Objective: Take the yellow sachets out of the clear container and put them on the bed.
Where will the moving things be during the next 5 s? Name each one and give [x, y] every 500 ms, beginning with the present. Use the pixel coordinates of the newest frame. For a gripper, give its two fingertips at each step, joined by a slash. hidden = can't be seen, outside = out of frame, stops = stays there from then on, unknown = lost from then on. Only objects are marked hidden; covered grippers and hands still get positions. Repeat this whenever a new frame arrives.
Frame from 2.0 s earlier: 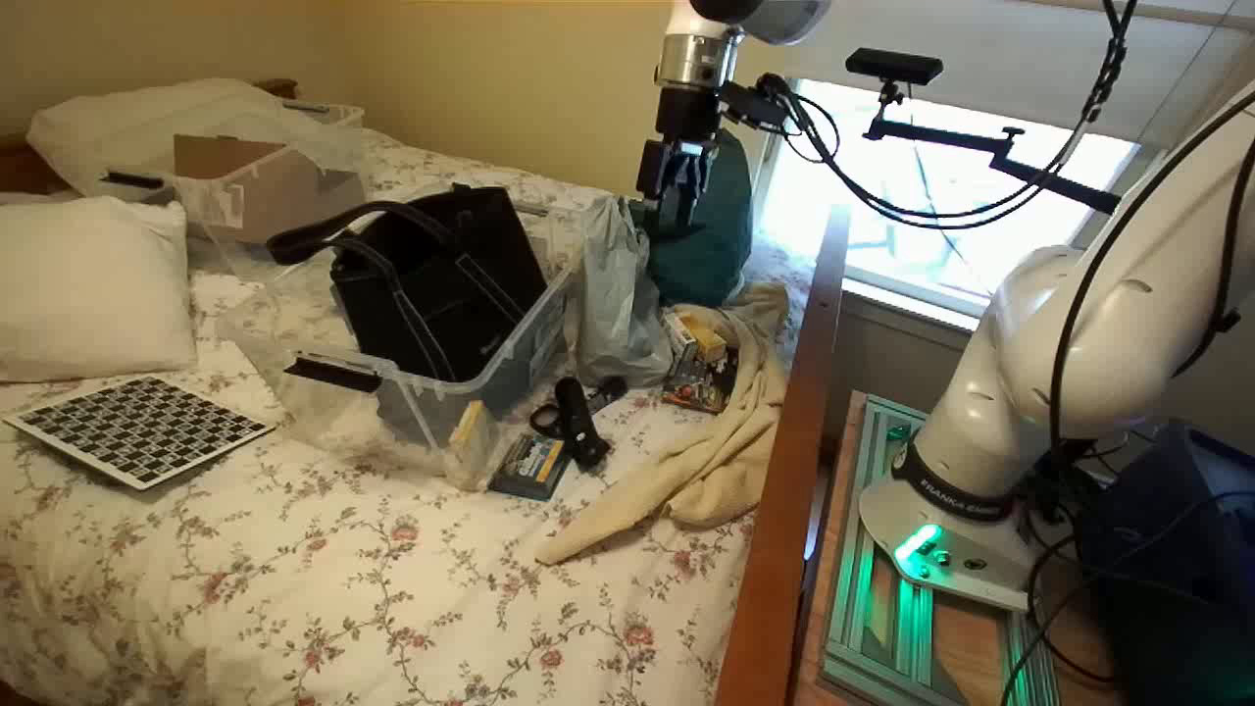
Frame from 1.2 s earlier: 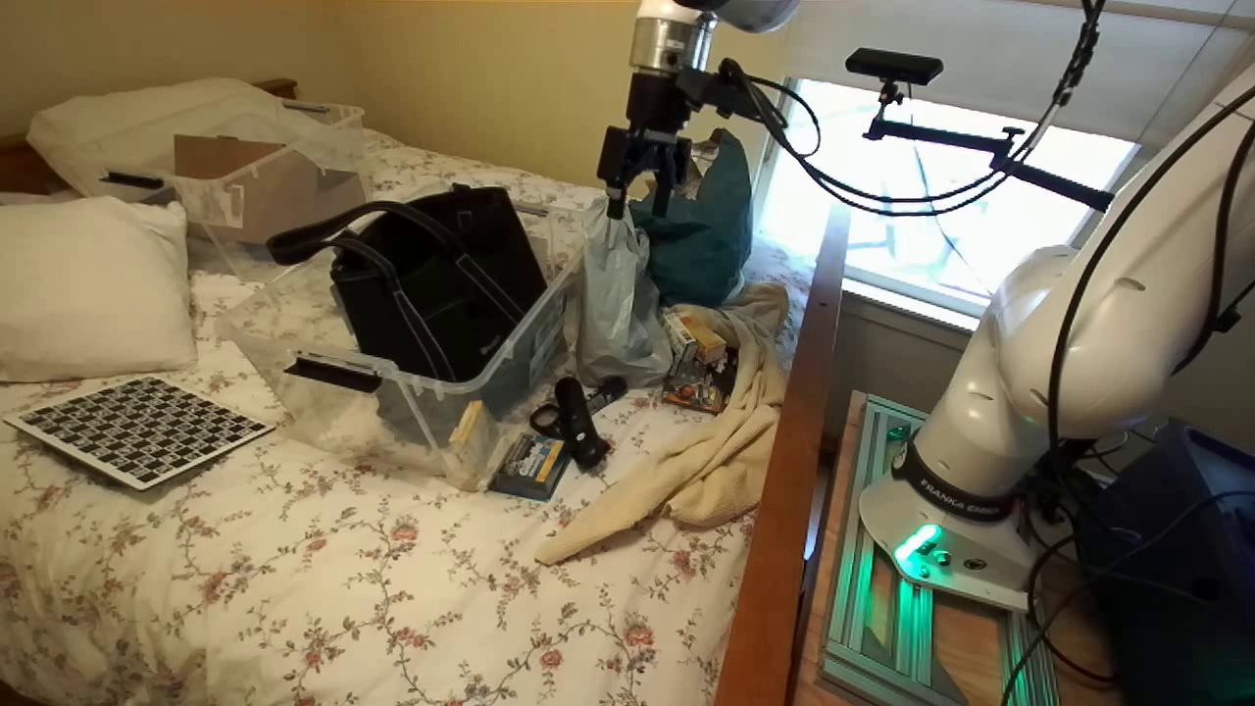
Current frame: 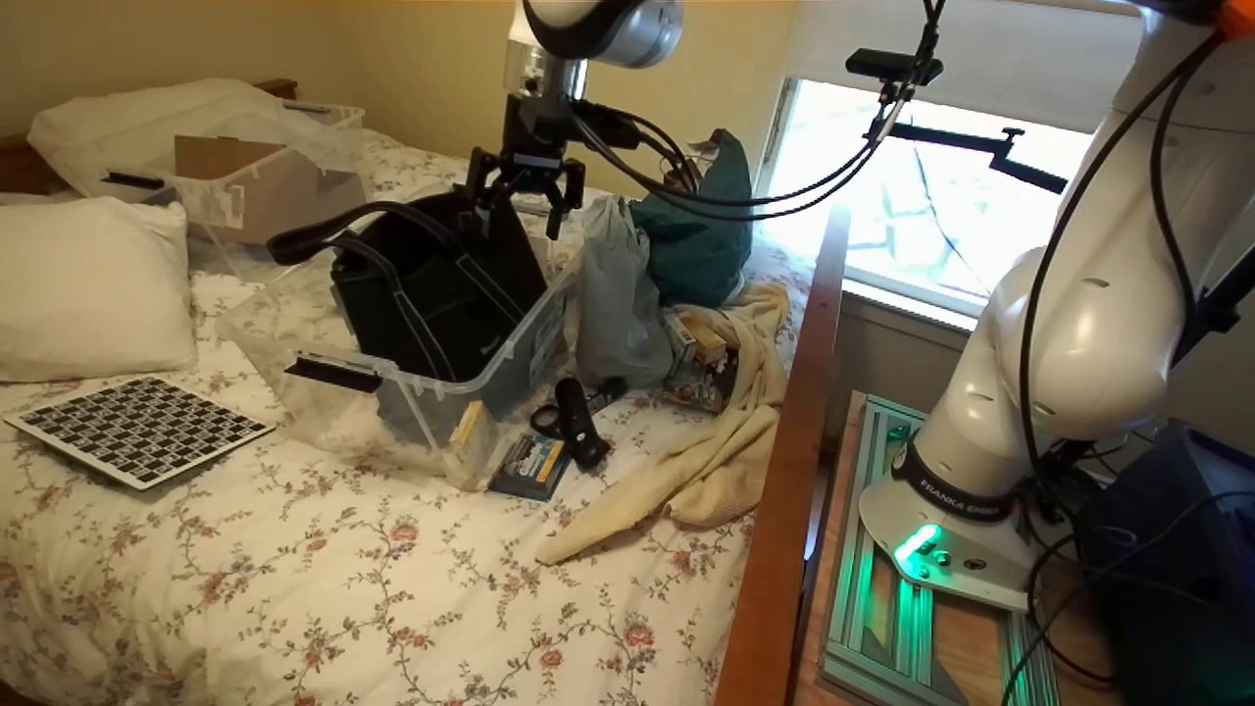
gripper: [551, 236]/[492, 237] [537, 268]/[476, 271] [504, 316]/[440, 323] [492, 330]/[429, 337] [495, 350]/[435, 361] [491, 359]/[432, 372] [496, 375]/[439, 392] [498, 386]/[442, 405] [497, 401]/[442, 419] [495, 406]/[441, 423] [489, 410]/[447, 423]

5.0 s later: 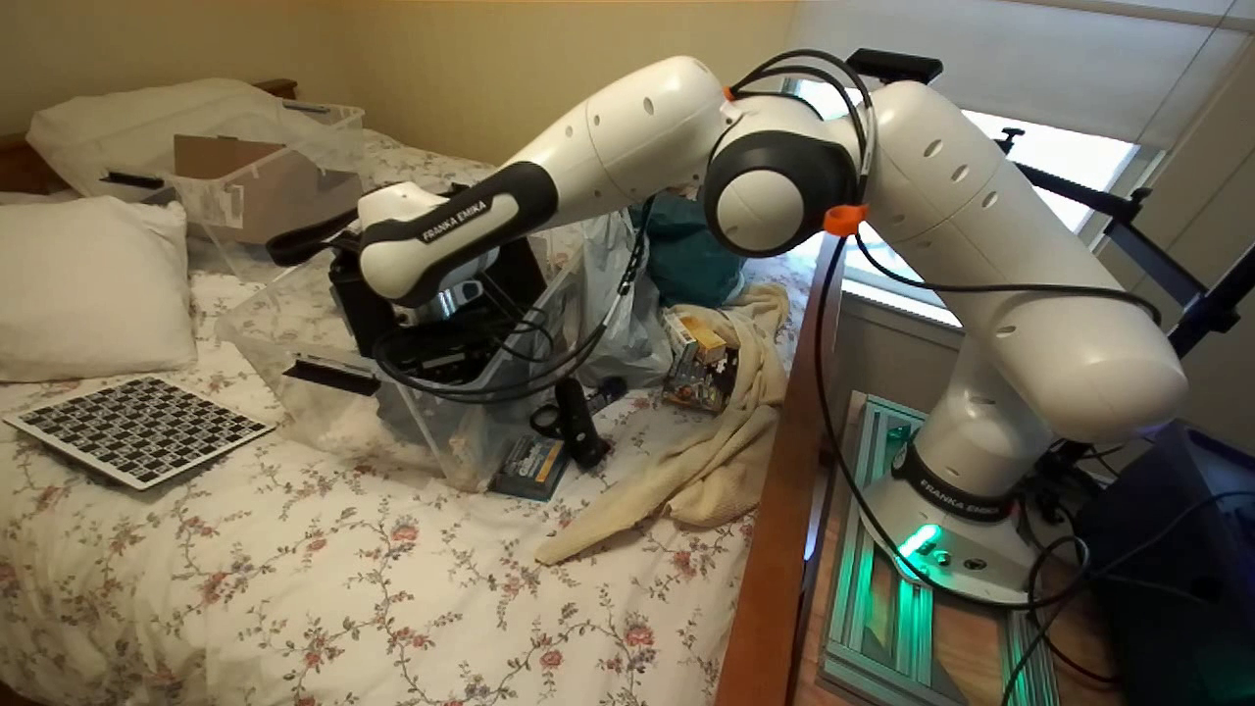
yellow sachet pack: [471, 439] [471, 439] [471, 439] [471, 439] [472, 436] [470, 414] [461, 371] [452, 329] [447, 293] [441, 289] [444, 303]
gripper: [489, 410]/[447, 423] [498, 400]/[446, 415] [504, 407]/[455, 418] [494, 417]/[470, 421] [486, 418]/[479, 420] [475, 402]/[473, 402] [470, 358]/[468, 358] [459, 303]/[456, 302] [456, 264]/[454, 263] [453, 257]/[451, 257] [450, 269]/[448, 268]

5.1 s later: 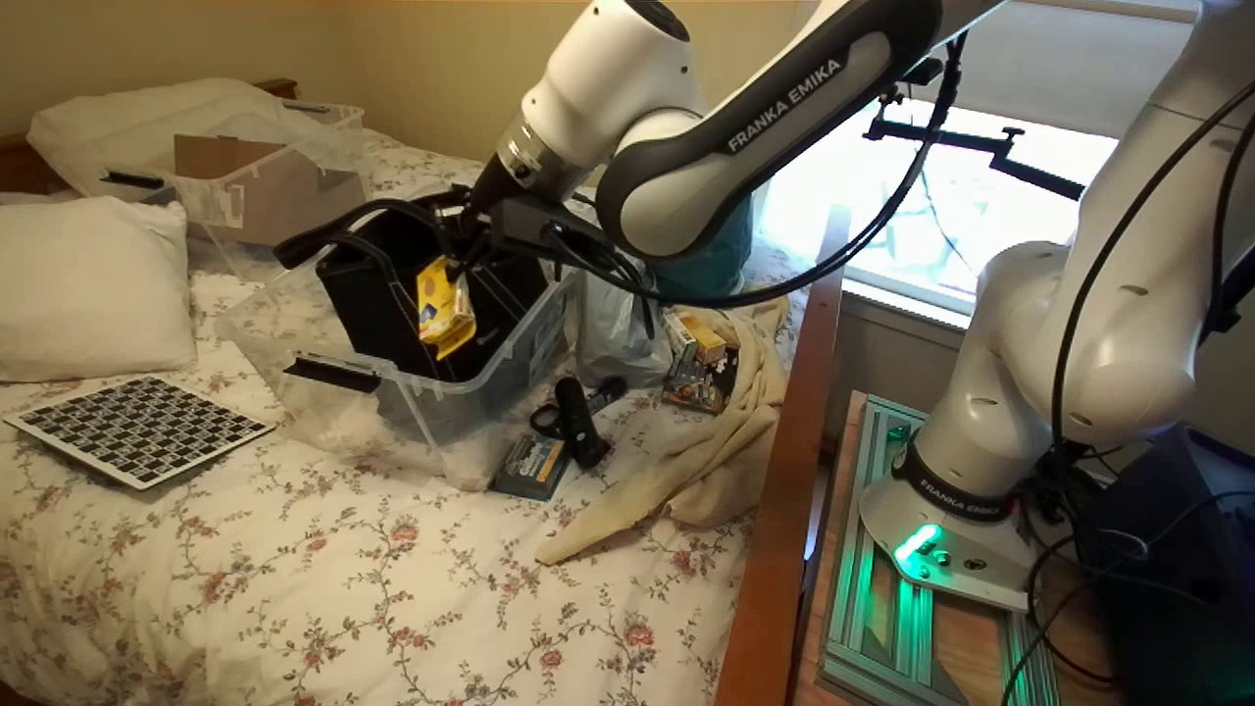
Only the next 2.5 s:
yellow sachet pack: [445, 308] [449, 355] [493, 384] [523, 406] [551, 434] [539, 541]
gripper: [452, 276]/[449, 275] [443, 324]/[441, 324] [498, 354]/[496, 354] [518, 377]/[516, 378] [541, 406]/[539, 407] [531, 415]/[519, 427]

